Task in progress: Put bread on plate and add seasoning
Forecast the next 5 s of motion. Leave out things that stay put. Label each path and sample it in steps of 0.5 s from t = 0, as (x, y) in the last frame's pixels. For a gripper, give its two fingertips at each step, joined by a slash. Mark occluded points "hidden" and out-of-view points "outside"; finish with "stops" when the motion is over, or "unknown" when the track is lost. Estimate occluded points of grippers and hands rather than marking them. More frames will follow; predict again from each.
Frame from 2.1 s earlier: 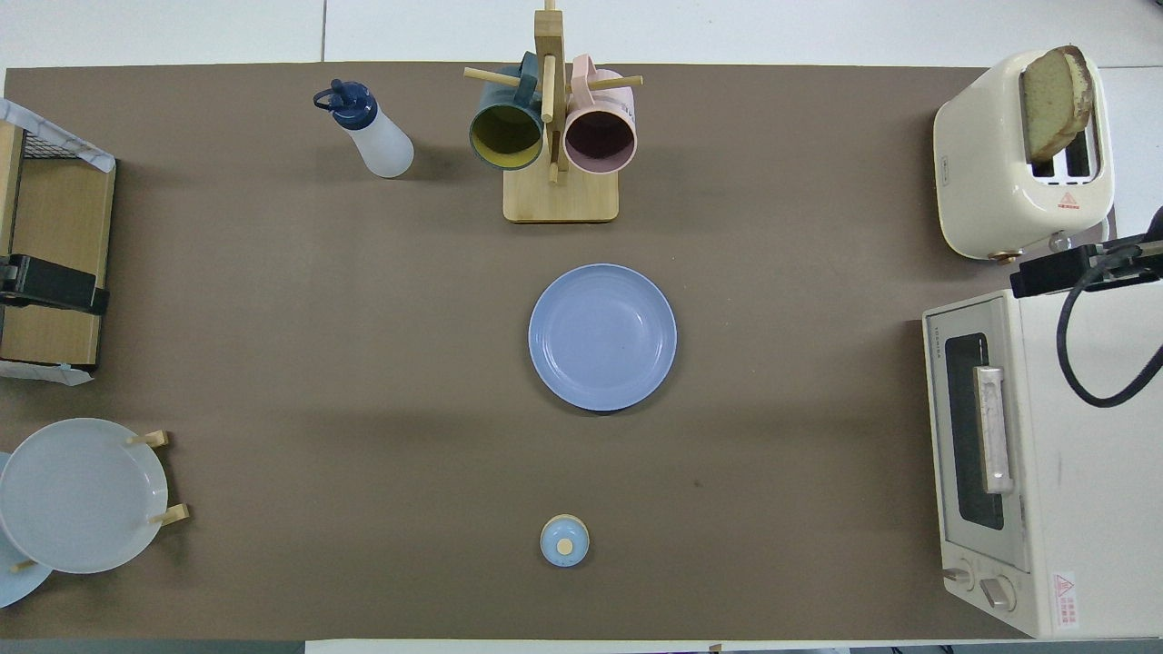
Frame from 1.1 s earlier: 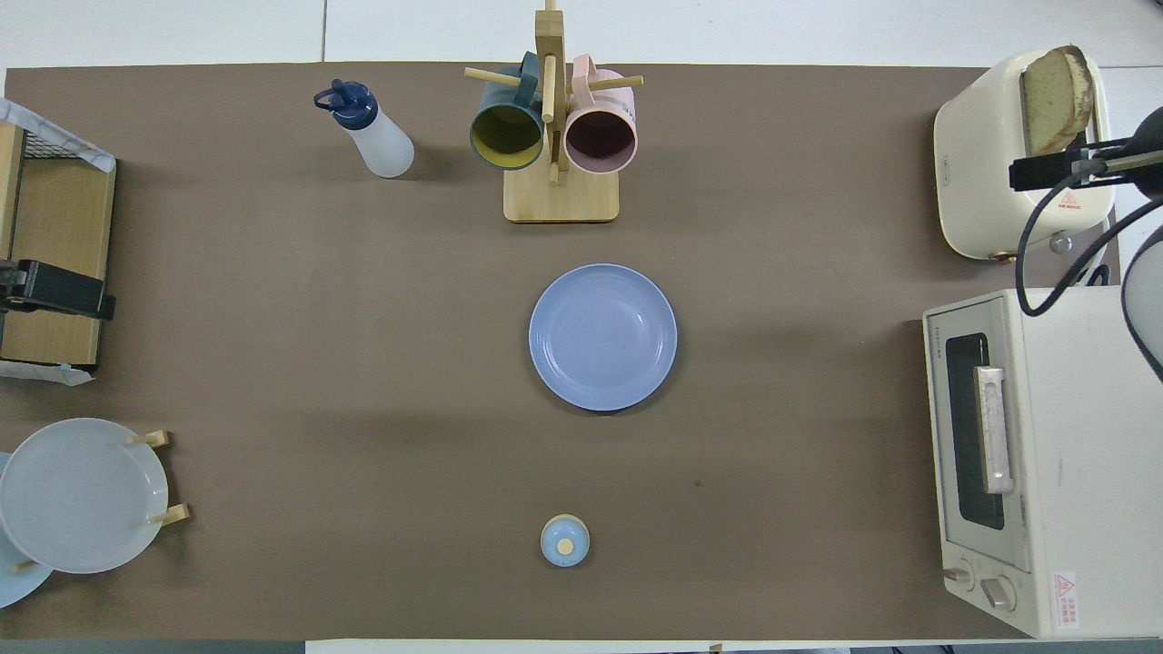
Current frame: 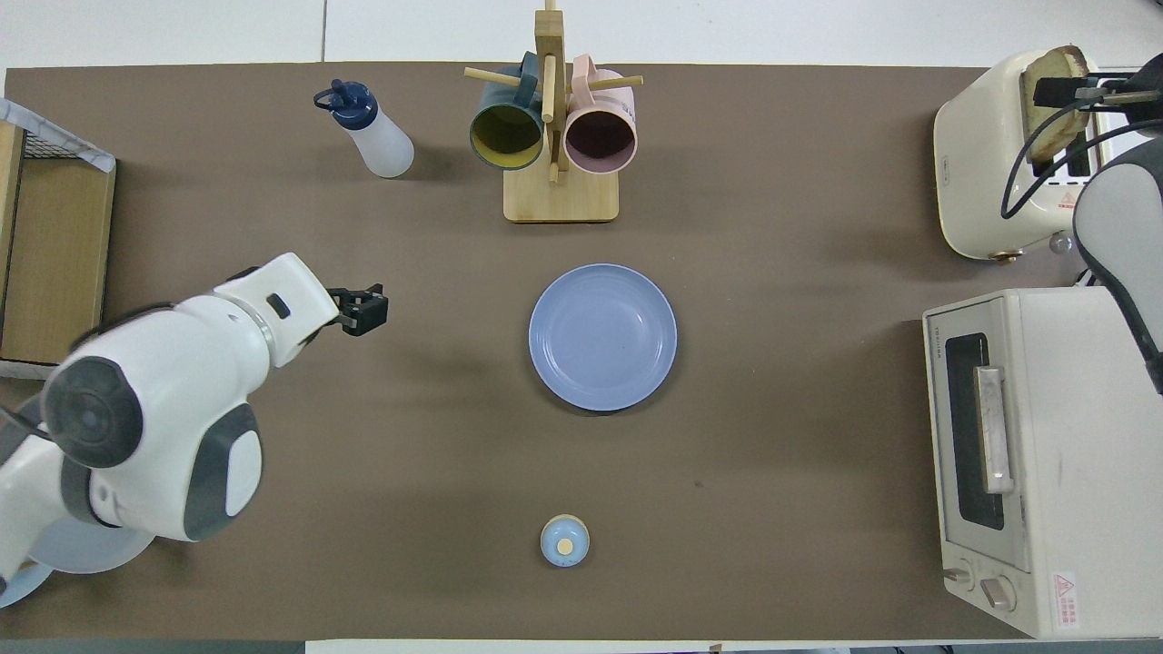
slice of bread: (1054, 107) (1056, 110) (1077, 130) (950, 153) (811, 201) (692, 261) (574, 322) (591, 330) (613, 328) (622, 330) (625, 331)
squeeze bottle with blue cap: (373, 133) (373, 133) (373, 133) (373, 133) (373, 130) (374, 127) (374, 124) (375, 124) (344, 97) (330, 124) (327, 229)
robot's left gripper: (369, 286)/(297, 270) (424, 277)/(360, 261) (424, 243)/(361, 236) (428, 186)/(362, 185) (415, 155)/(349, 155) (423, 148)/(361, 151) (408, 113)/(345, 121) (407, 122)/(364, 124) (377, 97)/(338, 102) (349, 132)/(311, 116) (330, 275)/(316, 238)
robot's right gripper: (1117, 86)/(1043, 87) (1080, 88)/(1052, 91) (1119, 101)/(1110, 103) (1027, 98)/(1020, 101) (740, 204)/(733, 206) (594, 283)/(588, 283) (582, 305)/(577, 305) (610, 318)/(605, 317) (651, 319)/(622, 317) (677, 290)/(608, 284) (650, 282)/(574, 267)

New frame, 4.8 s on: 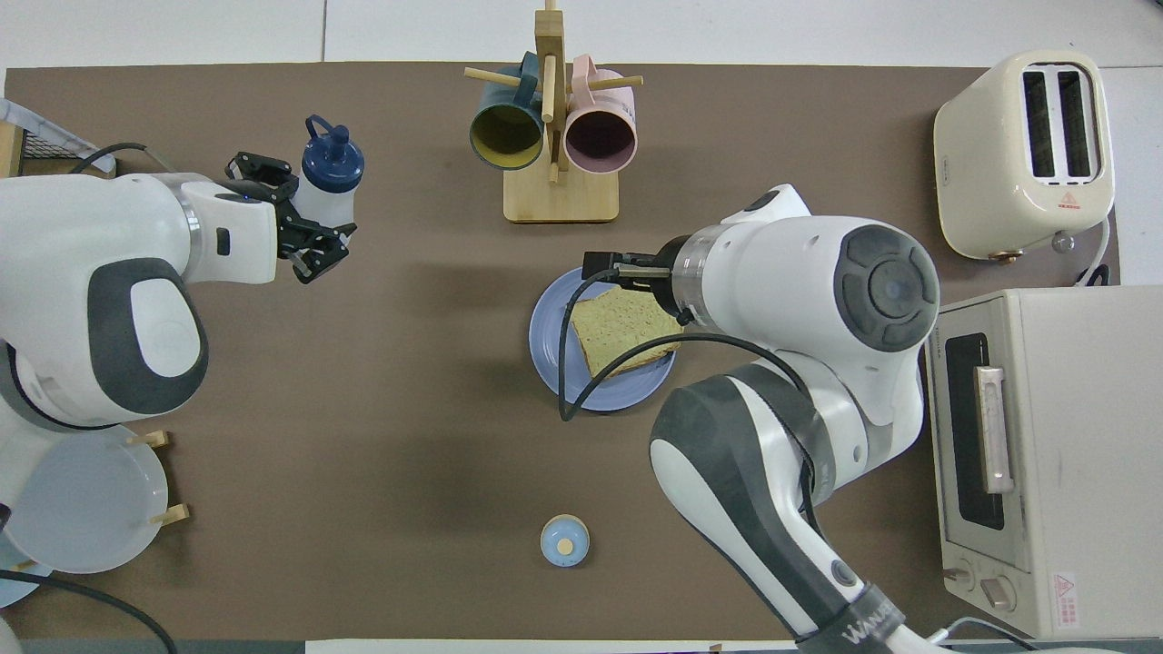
squeeze bottle with blue cap: (327, 191) (326, 299) (370, 354) (388, 366) stops
robot's left gripper: (346, 224)/(323, 191) (323, 341)/(320, 301) (369, 394)/(370, 353) (381, 405)/(383, 364) stops
robot's right gripper: (670, 278)/(597, 269) (612, 301)/(536, 274) (495, 341)/(442, 327) (463, 344)/(423, 333) (450, 337)/(419, 328) (454, 337)/(422, 329) (458, 338)/(427, 331) (455, 340)/(426, 334) (440, 353)/(416, 348) (441, 341)/(413, 335) (437, 333)/(425, 330)

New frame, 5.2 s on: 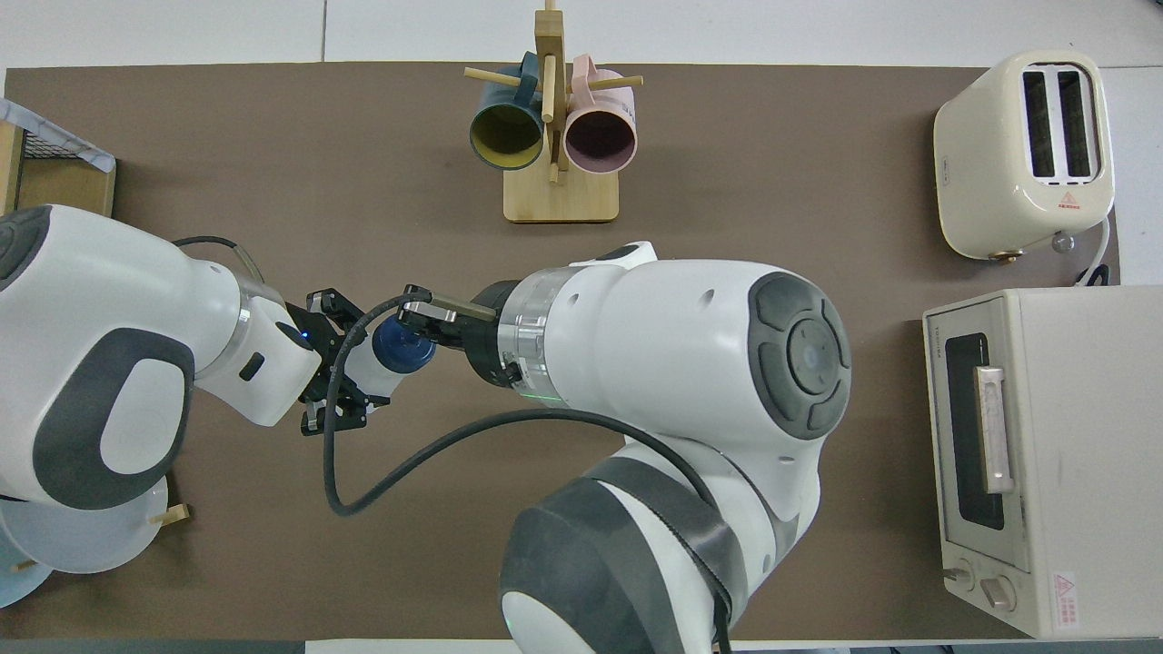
squeeze bottle with blue cap: (382, 360) (387, 356) (388, 352) (375, 293) (362, 224) (352, 167) (355, 130) (366, 119) (360, 121) (361, 131) (363, 140)
robot's left gripper: (380, 397)/(380, 356) (384, 397)/(383, 356) (383, 394)/(382, 353) (383, 331)/(367, 294) (395, 260)/(364, 240) (384, 189)/(348, 178) (393, 133)/(355, 124) (400, 121)/(365, 115) (381, 120)/(346, 113) (395, 137)/(365, 131) (402, 150)/(356, 142)
robot's right gripper: (434, 328)/(423, 324) (438, 270)/(435, 267) (489, 276)/(451, 243) (708, 271)/(638, 238) (944, 327)/(851, 322) (1031, 300)/(936, 306) (1028, 295)/(934, 301) (1074, 297)/(980, 303) (1100, 303)/(1002, 308) (1092, 302)/(993, 309) (1092, 302)/(993, 309)

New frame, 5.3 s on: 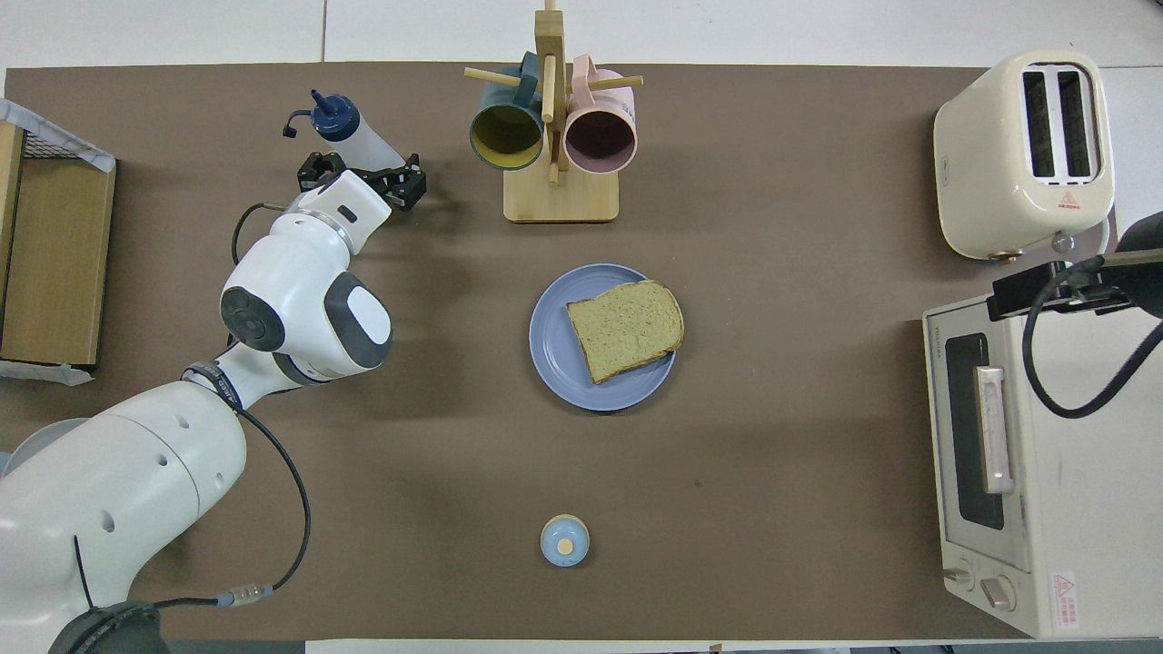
robot's left gripper: (409, 155)/(348, 145) (412, 163)/(351, 153) (393, 171)/(330, 160) (422, 224)/(357, 207) (416, 287)/(346, 270) (258, 339)/(168, 314) (136, 351)/(45, 326) (119, 304)/(17, 299) (108, 270)/(10, 272) (131, 305)/(33, 304) (92, 315)/outside

